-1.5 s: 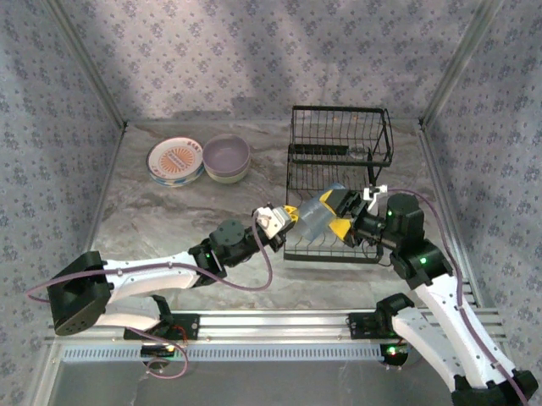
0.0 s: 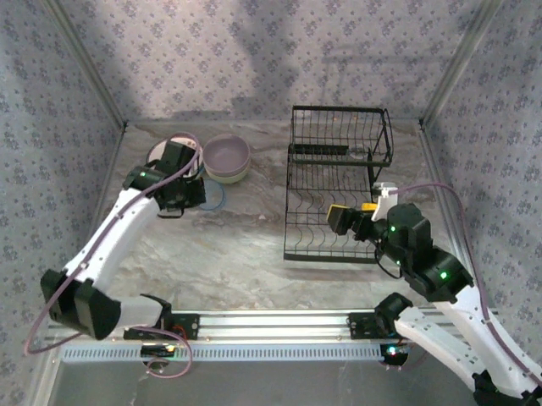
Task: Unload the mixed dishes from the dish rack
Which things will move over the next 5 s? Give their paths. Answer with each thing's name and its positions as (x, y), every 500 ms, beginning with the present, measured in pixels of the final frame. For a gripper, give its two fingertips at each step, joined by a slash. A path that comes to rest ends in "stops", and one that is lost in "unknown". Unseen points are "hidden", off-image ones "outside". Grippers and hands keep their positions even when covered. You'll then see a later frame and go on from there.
translucent blue cup: (208, 195) (208, 188) (208, 182) (207, 182) (205, 183) (204, 184) (204, 184) hidden (204, 184) stops
robot's left gripper: (196, 198)/(196, 198) (194, 190)/(194, 190) (193, 182)/(193, 182) (192, 183)/(192, 183) (192, 184)/(192, 184) (184, 181)/(200, 177) (181, 169)/(207, 162) (230, 219)/(256, 220) (267, 236)/(287, 239) (277, 239)/(286, 240) (285, 239)/(285, 239)
robot's right gripper: (332, 207)/(361, 206) (317, 227)/(345, 213) (307, 244)/(330, 223) (305, 246)/(328, 225) (306, 245)/(329, 224) (306, 245)/(330, 224) (314, 237)/(343, 221) (328, 223)/(360, 218) (328, 217)/(359, 216) (330, 209)/(359, 209) (332, 200)/(360, 202)

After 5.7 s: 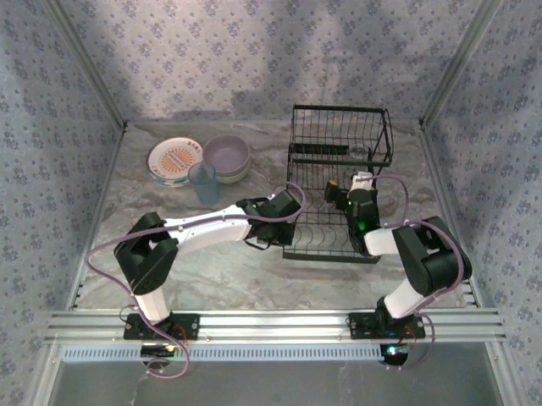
robot's right gripper: (334, 182)/(362, 186) (337, 171)/(365, 177) (339, 166)/(367, 173) (343, 159)/(368, 167) (349, 158)/(369, 166) (352, 161)/(366, 166) (353, 169)/(363, 173) (348, 175)/(357, 178) (349, 177)/(362, 181) (346, 170)/(370, 180) (345, 162)/(371, 174)

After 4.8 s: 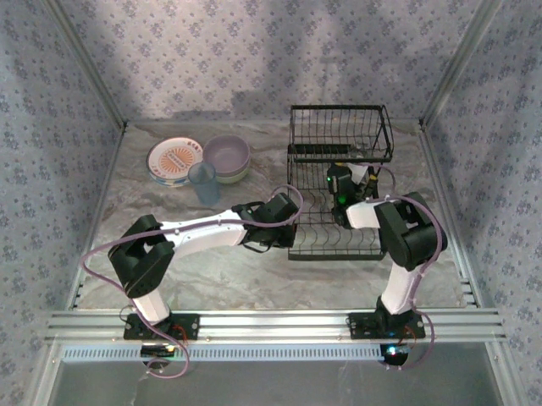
clear plastic cup: (358, 157) (358, 155) (358, 154) (356, 153) (356, 155) (357, 158) (357, 161) (359, 163) (360, 166) (358, 167) (351, 168)
robot's right gripper: (344, 165)/(370, 176) (347, 160)/(371, 173) (350, 160)/(373, 173) (347, 149)/(367, 159) (351, 151)/(366, 158) (350, 156)/(364, 162) (347, 164)/(361, 170) (341, 172)/(355, 177) (342, 177)/(355, 183) (340, 181)/(353, 188) (333, 183)/(346, 189)

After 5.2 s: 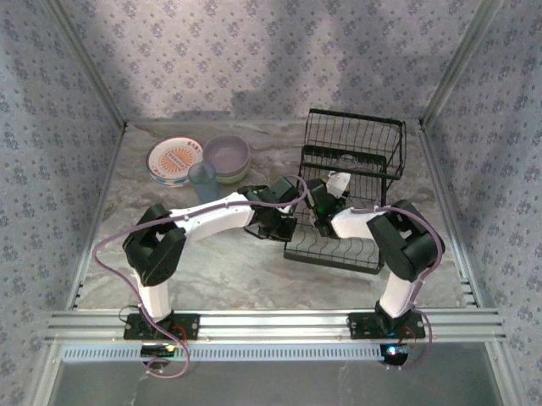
clear plastic cup: (346, 168) (339, 176) (332, 184) (336, 187) (346, 188) (351, 181) (349, 177) (339, 181) (334, 185) (330, 189) (327, 192)
robot's left gripper: (288, 239)/(288, 239) (288, 238)/(288, 238) (289, 236)/(289, 236) (293, 227)/(294, 227) (289, 216)/(308, 217) (270, 202)/(296, 207) (244, 204)/(268, 214) (262, 198)/(280, 221) (285, 195)/(298, 222) (287, 191)/(298, 211) (290, 188)/(298, 205)
robot's right gripper: (327, 183)/(340, 189) (320, 190)/(332, 194) (315, 199)/(327, 201) (321, 205)/(334, 207) (331, 205)/(345, 206) (336, 203)/(350, 203) (336, 196)/(351, 197) (329, 195)/(341, 199) (324, 194)/(331, 202) (322, 201)/(329, 209) (320, 204)/(326, 212)

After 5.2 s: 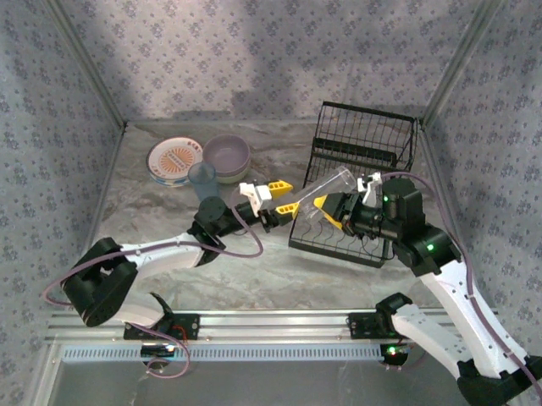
clear plastic cup: (325, 194) (324, 194) (317, 193) (299, 184) (242, 172) (191, 166) (194, 165) (196, 164) (199, 162) (200, 166) (201, 169)
robot's left gripper: (293, 188)/(299, 203) (298, 192)/(298, 192) (295, 191)/(295, 191) (273, 184)/(273, 184) (219, 174)/(219, 174) (179, 169)/(179, 169) (180, 161)/(180, 161) (182, 160)/(182, 160) (182, 161)/(182, 161) (184, 163)/(184, 163) (186, 166)/(186, 166)
robot's right gripper: (319, 205)/(325, 212) (316, 205)/(321, 213) (307, 196)/(321, 214) (328, 196)/(352, 205) (325, 202)/(358, 201) (315, 221)/(347, 207) (292, 251)/(314, 221) (289, 256)/(310, 224) stops

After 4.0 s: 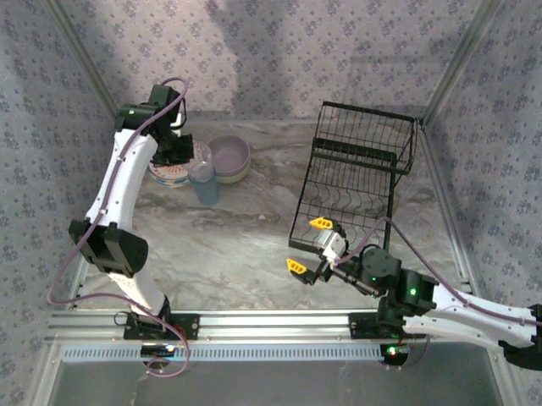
clear plastic cup: (199, 162) (200, 166) (201, 169) (202, 172) stops
robot's left gripper: (182, 161)/(182, 161) (184, 163)/(184, 163) (186, 166)/(186, 166) (186, 168)/(187, 168) (185, 169)/(193, 168) (172, 159)/(203, 152) (201, 161)/(231, 159) (270, 207)/(292, 213) (289, 215)/(305, 219) (294, 218)/(304, 220) (295, 220)/(298, 220)
robot's right gripper: (288, 258)/(309, 226) (289, 254)/(312, 223) (289, 255)/(312, 224) (289, 256)/(311, 225) (289, 256)/(312, 225) (292, 253)/(316, 224) (329, 215)/(364, 204) (377, 219)/(403, 234) (382, 223)/(399, 235) (383, 223)/(396, 232) (385, 226)/(391, 230)

